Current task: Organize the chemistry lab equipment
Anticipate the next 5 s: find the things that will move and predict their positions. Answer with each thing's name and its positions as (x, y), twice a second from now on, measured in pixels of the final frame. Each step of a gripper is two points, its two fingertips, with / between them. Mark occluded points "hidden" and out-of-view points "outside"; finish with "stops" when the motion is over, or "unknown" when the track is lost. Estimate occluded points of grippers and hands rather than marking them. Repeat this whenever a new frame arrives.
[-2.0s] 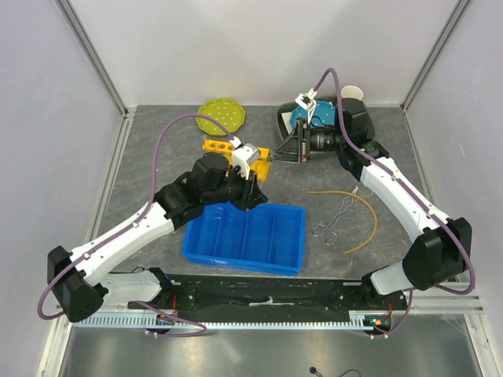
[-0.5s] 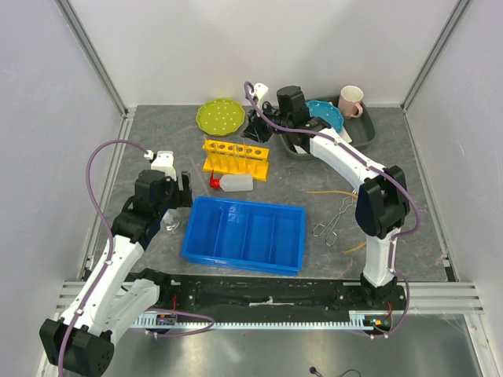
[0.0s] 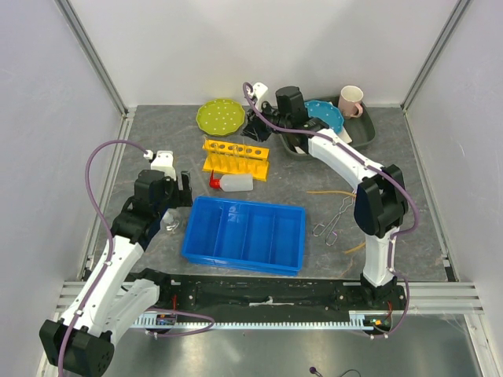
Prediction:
clear glass test tube: (244, 147) (244, 151) (246, 158) stops
clear glass test tube: (200, 180) (200, 180) (200, 180) (200, 180) (200, 180) (200, 180) (200, 180) (199, 181) (196, 181) (192, 180) (188, 179)
robot's left gripper: (165, 187)/(190, 188) (165, 187)/(190, 188) (165, 187)/(190, 188) (168, 186)/(192, 186) (178, 179)/(200, 171) (181, 171)/(196, 163) (186, 168)/(198, 162) (188, 172)/(196, 169) (184, 173)/(193, 170) (187, 172)/(191, 171) (183, 165)/(187, 164)
robot's right gripper: (242, 132)/(243, 130) (242, 137)/(244, 135) (243, 146)/(246, 142) (244, 156)/(253, 143) (268, 161)/(280, 139) (300, 186)/(313, 170) (306, 185)/(317, 168) (307, 184)/(318, 168) (308, 184)/(320, 168) stops

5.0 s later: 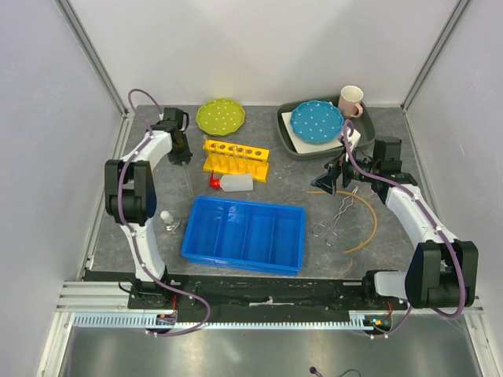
clear glass test tube: (188, 179) (183, 177) (207, 182) (232, 188) (255, 192) (255, 192) (257, 180) (258, 158) (254, 149) stops
robot's left gripper: (183, 164)/(186, 163) (176, 152)/(181, 151) (217, 161)/(220, 162) (255, 172)/(258, 174) (257, 172)/(260, 173) (257, 172)/(259, 173) (230, 172)/(247, 180) (196, 188)/(219, 193) (190, 192)/(214, 197) stops
robot's right gripper: (312, 182)/(324, 167) (311, 186)/(322, 170) (294, 174)/(299, 154) (261, 157)/(267, 148) (251, 163)/(257, 161) (252, 161)/(254, 161) (253, 151)/(254, 149) (254, 134)/(256, 131) (249, 124)/(252, 122) stops

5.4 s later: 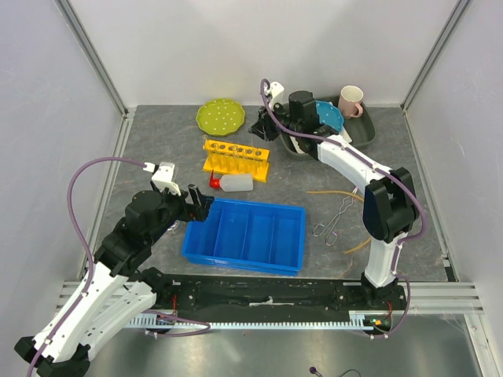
clear glass test tube: (253, 150) (255, 157) (256, 160) stops
tan rubber tubing: (357, 214) (357, 214) (357, 214) (357, 214) (357, 214) (357, 214) (357, 214) (357, 216) (347, 191) (321, 188) (319, 187)
robot's left gripper: (189, 192)/(213, 196) (189, 192)/(213, 196) (188, 195)/(213, 199) (192, 195)/(217, 201) (195, 197)/(220, 204) (195, 199)/(219, 206) (195, 201)/(219, 208) (204, 202)/(226, 212) (231, 185)/(245, 203) (233, 178)/(246, 198) (228, 179)/(241, 200)
robot's right gripper: (250, 129)/(253, 127) (249, 139)/(254, 134) (255, 153)/(266, 132) (315, 167)/(330, 147) (358, 191)/(377, 177) (361, 202)/(371, 192) (361, 200)/(363, 198) (362, 202)/(362, 202) (350, 171)/(350, 171) (326, 163)/(326, 163) (326, 163)/(326, 163)

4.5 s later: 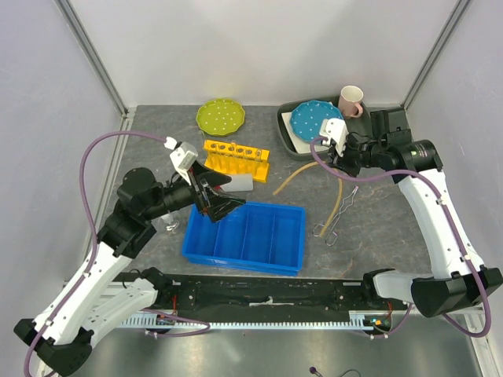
tan rubber tubing: (319, 188) (319, 187) (315, 182) (315, 185) (291, 197) (275, 202) (262, 201) (253, 200) (251, 204) (251, 208) (242, 213)
robot's left gripper: (232, 178)/(245, 198) (228, 179)/(241, 200) (227, 179)/(240, 200) (226, 180)/(240, 201) (236, 176)/(246, 196) (248, 175)/(255, 191) (261, 176)/(262, 190) (268, 179)/(268, 189) (267, 185)/(267, 192) (266, 191)/(266, 193) (265, 196)/(265, 196)
robot's right gripper: (326, 163)/(326, 163) (326, 163)/(326, 163) (326, 164)/(326, 164) (322, 163)/(322, 163) (297, 172)/(297, 172) (279, 176)/(279, 176) (266, 176)/(266, 176) (251, 178)/(251, 178) (248, 172)/(248, 172) stops

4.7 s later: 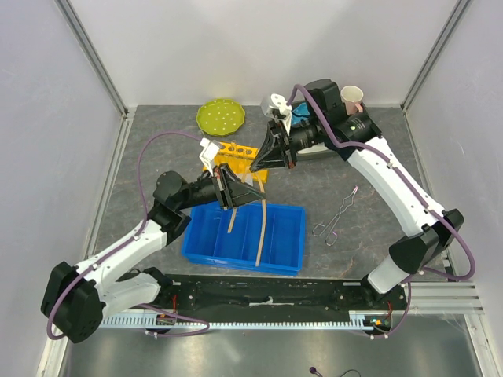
tan rubber tubing: (251, 208) (233, 217) (216, 226) (203, 233) (202, 228) (200, 224) (199, 219) (197, 214) stops
robot's left gripper: (265, 195)/(265, 195) (261, 200)/(261, 200) (225, 202)/(225, 202) (210, 226)/(210, 226) (206, 232)/(211, 231) (199, 224)/(213, 223) (194, 203)/(210, 202) (186, 192)/(204, 191) (188, 178)/(206, 179) (205, 167)/(219, 170) (209, 172)/(217, 175)
robot's right gripper: (250, 167)/(250, 167) (253, 173)/(252, 161) (280, 170)/(287, 148) (293, 185)/(302, 165) (296, 184)/(305, 165) (297, 189)/(306, 169) (300, 194)/(309, 173) (303, 195)/(312, 174) (303, 196)/(312, 176) stops

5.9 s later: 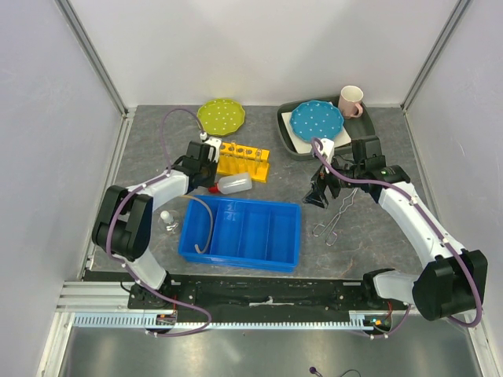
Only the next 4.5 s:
wash bottle with red cap: (231, 184) (227, 179) (218, 179) (221, 201) (219, 226) (229, 229) stops
robot's left gripper: (212, 179)/(213, 180) (208, 170)/(209, 170) (197, 176)/(198, 176) (192, 199)/(193, 199) (194, 234)/(195, 234) (196, 237)/(206, 232) (195, 209)/(221, 205) (153, 206)/(177, 193) (153, 220)/(176, 207) (159, 227)/(180, 213)
robot's right gripper: (303, 199)/(311, 180) (302, 200)/(311, 180) (303, 199)/(311, 180) (305, 199)/(314, 179) (306, 201)/(315, 181) (307, 203)/(315, 182) (308, 204)/(316, 183) (308, 204)/(317, 184) (309, 206)/(318, 186) (309, 208)/(318, 189)

